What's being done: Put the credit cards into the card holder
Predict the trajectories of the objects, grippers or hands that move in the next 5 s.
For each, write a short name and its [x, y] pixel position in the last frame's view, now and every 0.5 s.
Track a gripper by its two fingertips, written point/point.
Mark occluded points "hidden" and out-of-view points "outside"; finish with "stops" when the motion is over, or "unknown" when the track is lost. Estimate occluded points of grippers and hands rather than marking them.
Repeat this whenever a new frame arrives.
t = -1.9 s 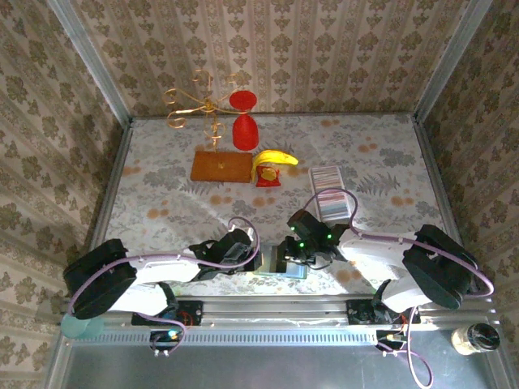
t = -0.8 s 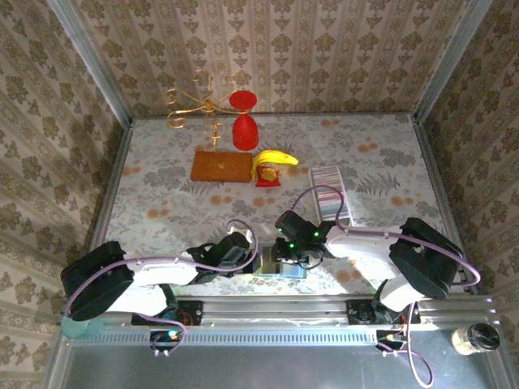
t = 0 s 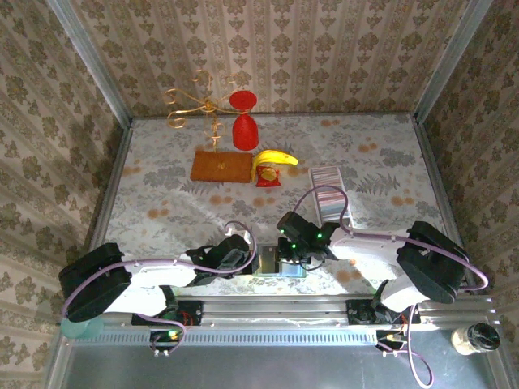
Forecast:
robot's left gripper: [259, 259]/[259, 259] [257, 260]/[257, 260] [256, 260]/[256, 260] [255, 261]/[255, 261] [255, 261]/[255, 261] [254, 262]/[254, 262] [252, 263]/[252, 263] [237, 263]/[241, 263] [225, 262]/[229, 261] [218, 262]/[225, 261] [221, 255]/[234, 253]
robot's right gripper: [279, 258]/[280, 259] [273, 258]/[277, 259] [278, 254]/[288, 256] [286, 266]/[297, 269] [279, 264]/[293, 268] [269, 261]/[282, 265] [263, 259]/[274, 264] [260, 260]/[270, 264] [243, 255]/[253, 259] [223, 240]/[234, 241] [276, 213]/[285, 198]

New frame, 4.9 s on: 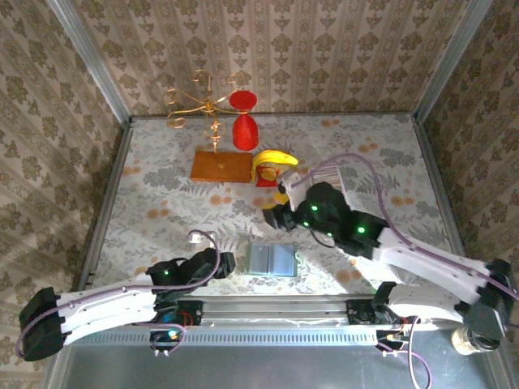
black credit card: hidden hidden hidden hidden hidden hidden hidden [314, 221] [298, 254] [281, 250] [277, 253]
robot's left gripper: [219, 257]/[231, 256] [224, 246]/[238, 245] [225, 245]/[239, 245] [224, 247]/[238, 247] [226, 246]/[239, 245] [226, 248]/[238, 247] [231, 250]/[241, 250] [238, 250]/[243, 250] [237, 252]/[244, 251] [241, 252]/[249, 251] [241, 254]/[250, 254]
robot's right gripper: [262, 208]/[274, 198] [332, 225]/[332, 201] [337, 225]/[330, 200] [334, 225]/[327, 202] [335, 222]/[331, 209] [336, 220]/[334, 215] [337, 221]/[337, 220] [325, 219]/[325, 219] [302, 250]/[302, 250] [285, 247]/[285, 247] [280, 251]/[280, 251]

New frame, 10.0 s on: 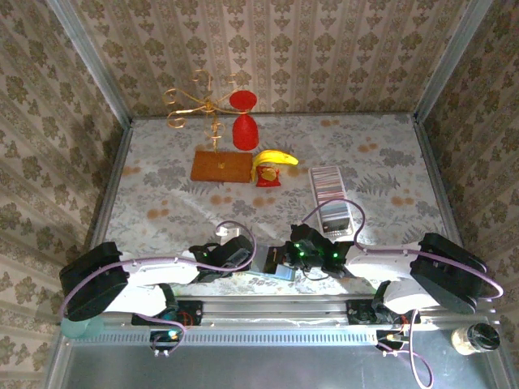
black credit card: [272, 260] [271, 261] [270, 261] [269, 262] [265, 261] [262, 260] [261, 260] stops
robot's right gripper: [277, 258]/[277, 258] [274, 259]/[274, 259] [271, 260]/[278, 261] [273, 261]/[282, 262] [266, 261]/[272, 261] [268, 260]/[275, 260] [269, 264]/[275, 264] [266, 263]/[270, 264] [262, 258]/[268, 259] [271, 253]/[281, 253] [280, 259]/[292, 258]

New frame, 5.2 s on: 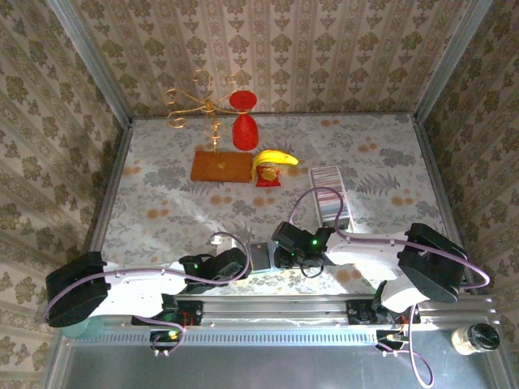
robot's right gripper: [280, 261]/[292, 260] [272, 258]/[284, 259] [262, 254]/[273, 256] [261, 254]/[271, 256] [259, 251]/[269, 254] [257, 249]/[269, 253] [255, 243]/[269, 248] [260, 243]/[273, 248] [268, 247]/[283, 250] [279, 255]/[294, 257] [272, 257]/[288, 258]

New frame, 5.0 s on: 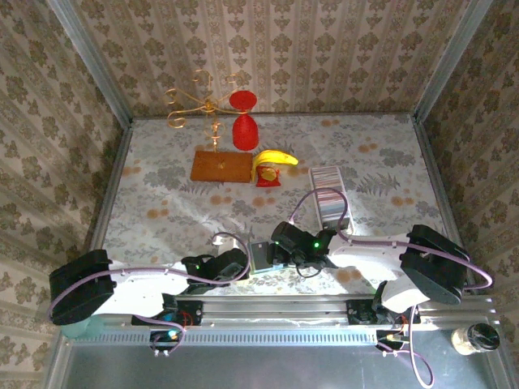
robot's left gripper: [247, 262]/[247, 262] [247, 262]/[247, 262] [241, 263]/[241, 263] [228, 259]/[228, 259] [219, 259]/[221, 259] [217, 252]/[231, 250] [224, 247]/[238, 246] [226, 249]/[240, 248] stops
robot's right gripper: [272, 257]/[288, 258] [261, 255]/[277, 257] [253, 253]/[267, 256] [245, 252]/[259, 256] [228, 245]/[241, 247] [273, 207]/[289, 186] [333, 219]/[332, 193] [335, 219]/[329, 192] [335, 220]/[328, 191] [336, 219]/[330, 190] [337, 228]/[330, 200]

